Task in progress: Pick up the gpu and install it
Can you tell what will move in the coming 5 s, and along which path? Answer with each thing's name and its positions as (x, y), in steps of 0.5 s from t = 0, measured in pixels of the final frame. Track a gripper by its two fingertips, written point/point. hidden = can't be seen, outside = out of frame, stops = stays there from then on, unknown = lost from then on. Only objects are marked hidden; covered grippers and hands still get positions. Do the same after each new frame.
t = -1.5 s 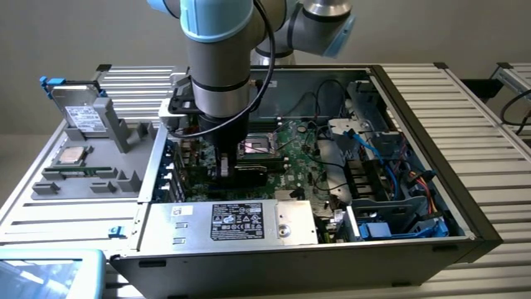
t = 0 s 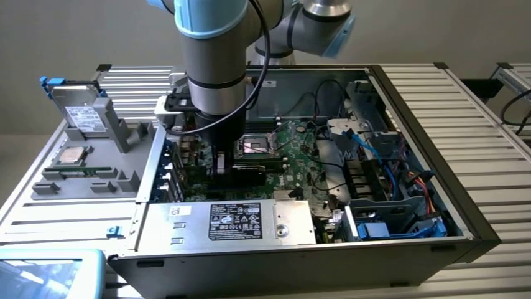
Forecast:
gripper: (228, 170)/(227, 186) (228, 163)/(227, 179) (227, 155)/(226, 171) (226, 147)/(225, 163) (226, 147)/(225, 162) (226, 152)/(225, 159) (225, 155)/(224, 156) (221, 159)/(221, 159) stops

